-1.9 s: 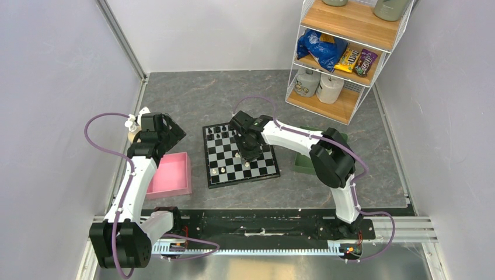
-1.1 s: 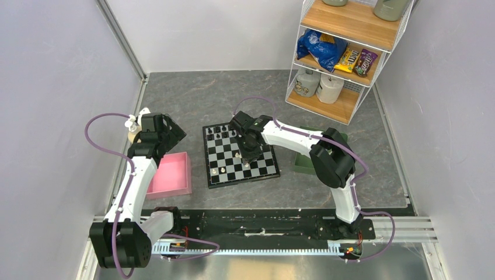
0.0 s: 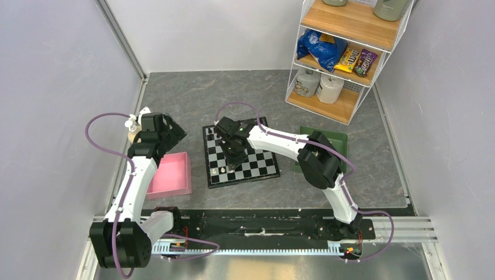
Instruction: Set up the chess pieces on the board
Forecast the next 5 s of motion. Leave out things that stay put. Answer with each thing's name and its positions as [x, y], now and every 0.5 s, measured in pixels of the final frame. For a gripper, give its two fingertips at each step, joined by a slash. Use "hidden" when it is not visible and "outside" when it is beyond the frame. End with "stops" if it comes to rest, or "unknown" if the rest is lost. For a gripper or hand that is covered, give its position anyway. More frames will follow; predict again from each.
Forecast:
white pawn: hidden hidden hidden [240, 156] [240, 156] [240, 156] [240, 157] [238, 164] stops
robot's right gripper: [231, 169]/[232, 168] [230, 168]/[232, 168] [229, 168]/[232, 167] [228, 164]/[234, 162] [236, 150]/[242, 149] [239, 155]/[242, 154] [240, 154]/[241, 153] [239, 161]/[239, 161] [238, 164]/[238, 164] stops

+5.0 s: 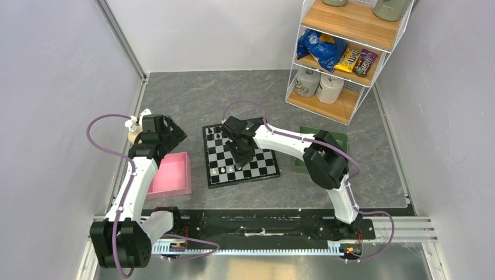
white pawn: hidden hidden [237, 154] [237, 154] [237, 154] [243, 158] [242, 164] [244, 166] stops
robot's right gripper: [237, 167]/[241, 166] [236, 156]/[242, 154] [232, 147]/[238, 145] [233, 152]/[238, 150] [235, 153]/[237, 152] [242, 156]/[242, 156] [243, 164]/[244, 164] [244, 164]/[245, 163] [246, 164]/[246, 164] [243, 165]/[248, 163] [244, 145]/[251, 143]

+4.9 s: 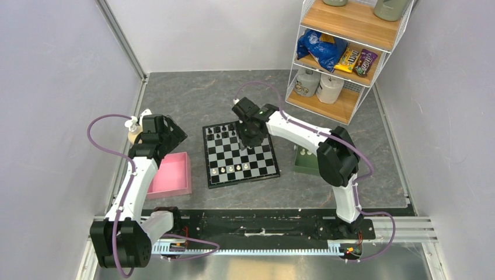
white pawn: [250, 145] [250, 145] [250, 145] [250, 145] [250, 145] [254, 157] [252, 164] stops
robot's right gripper: [243, 148]/[250, 146] [245, 146]/[252, 144] [246, 146]/[251, 145] [248, 146]/[251, 145] [249, 146]/[250, 145] [256, 155]/[256, 155] [252, 163]/[253, 163] [253, 164]/[254, 164] [252, 164]/[255, 163] [251, 157]/[257, 156] [299, 142]/[305, 143]

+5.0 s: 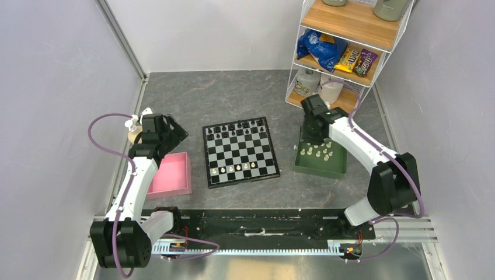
white pawn: [330, 154] [330, 154] [330, 154] [330, 154] [330, 154] hidden hidden hidden [261, 162] stops
robot's right gripper: [304, 142]/[310, 143] [334, 145]/[338, 147] [333, 149]/[337, 151] [331, 149]/[335, 152] [330, 152]/[333, 154] [332, 153]/[333, 153] [329, 141]/[330, 141] [273, 155]/[274, 155] [261, 161]/[262, 161] [260, 162]/[264, 162] [263, 148]/[269, 147]

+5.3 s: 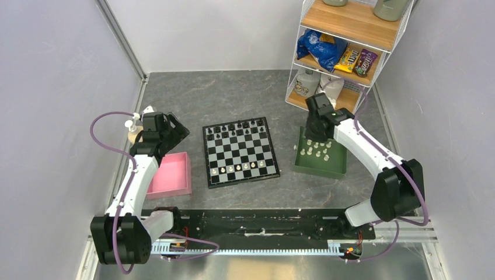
white pawn: [325, 151] [325, 151] [325, 151] [325, 150] [325, 146] [320, 146] [286, 156] [270, 162] stops
robot's right gripper: [306, 138]/[312, 139] [322, 147]/[327, 149] [325, 148]/[330, 150] [324, 148]/[327, 150] [325, 149]/[326, 149] [321, 142]/[321, 142] [279, 152]/[280, 152] [270, 162]/[271, 162] stops

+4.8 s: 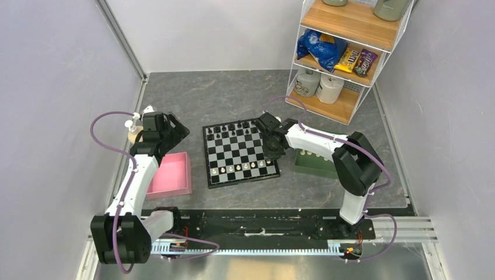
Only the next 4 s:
robot's left gripper: [173, 141]/[187, 130] [173, 141]/[187, 130] [173, 141]/[187, 130] [173, 140]/[187, 128] [173, 143]/[187, 131] [169, 138]/[185, 126] [169, 147]/[185, 135] [169, 153]/[185, 141] [168, 153]/[185, 141]
robot's right gripper: [269, 159]/[270, 159] [269, 160]/[271, 160] [266, 158]/[271, 157] [283, 135]/[293, 136] [295, 135]/[310, 139] [313, 130]/[327, 136] [318, 139]/[328, 144] [317, 148]/[323, 151] [318, 151]/[323, 152]

